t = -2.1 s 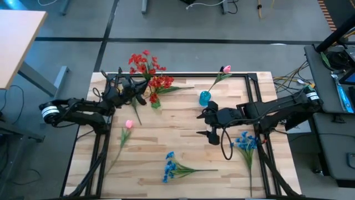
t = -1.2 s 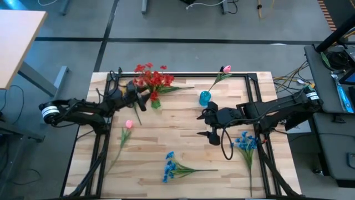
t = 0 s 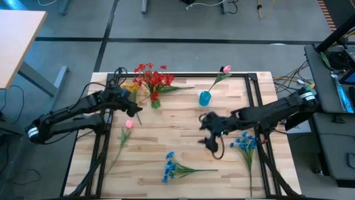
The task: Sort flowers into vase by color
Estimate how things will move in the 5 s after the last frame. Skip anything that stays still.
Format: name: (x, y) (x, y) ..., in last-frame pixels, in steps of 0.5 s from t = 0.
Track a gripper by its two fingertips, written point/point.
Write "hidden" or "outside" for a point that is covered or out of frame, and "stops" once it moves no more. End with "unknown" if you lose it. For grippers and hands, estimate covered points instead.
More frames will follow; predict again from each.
robot's left gripper: (137, 105)/(142, 109) (142, 117)/(144, 123) (141, 137)/(141, 145) (139, 150)/(143, 156) (128, 145)/(136, 151) (122, 147)/(130, 152) (115, 143)/(124, 148) (115, 142)/(124, 147) (118, 143)/(125, 147) (121, 144)/(124, 146) (128, 144)/(128, 144)
robot's right gripper: (198, 143)/(199, 131) (200, 176)/(200, 163) (215, 183)/(219, 170) (209, 172)/(212, 159) (206, 166)/(207, 153) (202, 158)/(202, 145) (202, 157)/(202, 144) (209, 159)/(210, 146) (216, 150)/(218, 135) (217, 149)/(218, 135) (215, 153)/(216, 139)

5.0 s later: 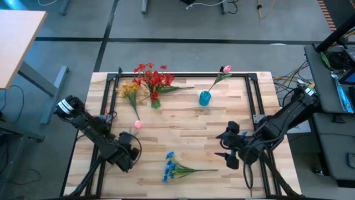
pink tulip: (127, 144) (151, 150) (172, 147) (180, 145) (183, 144) (196, 119) (205, 97) (207, 89) (208, 82) stops
robot's left gripper: (128, 144)/(128, 144) (155, 152)/(155, 152) (172, 151)/(172, 151) (180, 148)/(180, 148) (180, 147)/(180, 147) (170, 139)/(171, 150) (161, 136)/(163, 146) (162, 133)/(164, 142) stops
robot's right gripper: (215, 153)/(216, 139) (201, 159)/(199, 143) (192, 157)/(189, 141) (178, 152)/(177, 137) (177, 143)/(177, 143) (185, 121)/(185, 121) (211, 76)/(211, 76) (206, 76)/(206, 76) stops

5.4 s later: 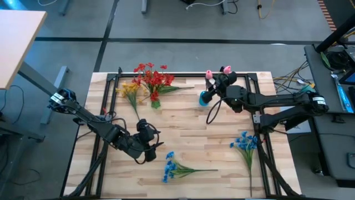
pink tulip: (207, 84) (207, 84) (207, 84) (207, 84) (207, 84) (207, 84) (197, 90) (196, 92) stops
blue flower bunch: (247, 155) (247, 155) (247, 155) (247, 155) (247, 155) (247, 155) (247, 155) (246, 155) (243, 156) (229, 153) (212, 141)
robot's left gripper: (161, 132)/(164, 142) (161, 132)/(164, 142) (157, 132)/(161, 140) (144, 127)/(150, 133) (144, 127)/(150, 134) (144, 127)/(150, 134) (143, 129)/(148, 136) (137, 136)/(142, 143) (140, 133)/(145, 141) (145, 134)/(149, 142) (150, 136)/(154, 145)
robot's right gripper: (205, 78)/(209, 75) (204, 82)/(213, 75) (208, 91)/(218, 82) (210, 108)/(218, 101) (213, 139)/(219, 134) (234, 160)/(244, 155) (247, 172)/(259, 167) (244, 165)/(255, 160) (243, 163)/(247, 161) (235, 164)/(235, 163) (206, 137)/(206, 136)

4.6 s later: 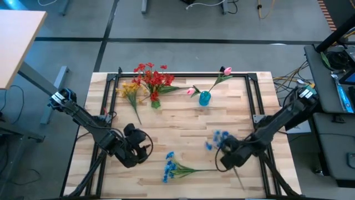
blue flower bunch: (226, 152) (209, 138) (186, 123) (158, 105) (151, 82) (151, 82) (150, 81) (150, 82) (151, 83) (153, 85) (154, 87)
robot's left gripper: (147, 136)/(151, 145) (150, 136)/(154, 144) (139, 122)/(143, 132) (131, 112)/(135, 120) stops
robot's right gripper: (227, 160)/(228, 160) (200, 136)/(200, 136) (174, 121)/(174, 120) (151, 103)/(151, 103) (150, 84)/(150, 84) (149, 83)/(150, 83) (150, 81)/(150, 80) (150, 82)/(150, 81) (150, 83)/(151, 80) (148, 89)/(152, 82) (149, 91)/(155, 82)

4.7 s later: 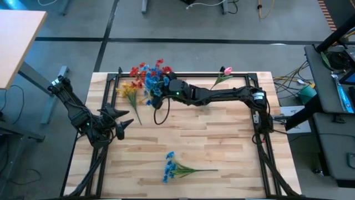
blue flower bunch: (154, 87) (154, 87) (154, 89) (151, 92) (151, 91) (151, 91) (150, 90) (149, 89) (146, 88) stops
robot's left gripper: (130, 112)/(134, 119) (131, 113)/(135, 120) (139, 120)/(142, 127) (143, 114)/(149, 122) (150, 98)/(156, 107) (146, 89)/(154, 96) (154, 86)/(159, 91) (154, 86)/(154, 87) (151, 86)/(151, 86) (151, 87)/(151, 87) (151, 89)/(152, 89)
robot's right gripper: (148, 89)/(154, 81) (148, 90)/(154, 81) (152, 94)/(161, 85) (151, 102)/(159, 91) (153, 102)/(161, 91) (153, 104)/(161, 92) (153, 105)/(160, 93) (157, 109)/(164, 96) (161, 113)/(167, 99) stops

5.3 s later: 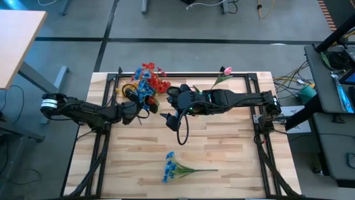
robot's left gripper: (151, 89)/(152, 90) (150, 89)/(153, 91) (148, 89)/(154, 93) (145, 91)/(151, 96) (141, 94)/(147, 100) (134, 97)/(140, 103) (129, 104)/(136, 109) (127, 112)/(134, 114) (131, 112)/(138, 113) (132, 113)/(139, 114) (135, 113)/(138, 114)
robot's right gripper: (161, 114)/(167, 100) (161, 114)/(167, 100) (161, 114)/(167, 100) (162, 114)/(168, 100) (162, 114)/(168, 100) (177, 117)/(183, 102) (188, 122)/(192, 108) (197, 133)/(202, 119) (198, 135)/(201, 120) (211, 145)/(213, 130) (214, 146)/(217, 131)

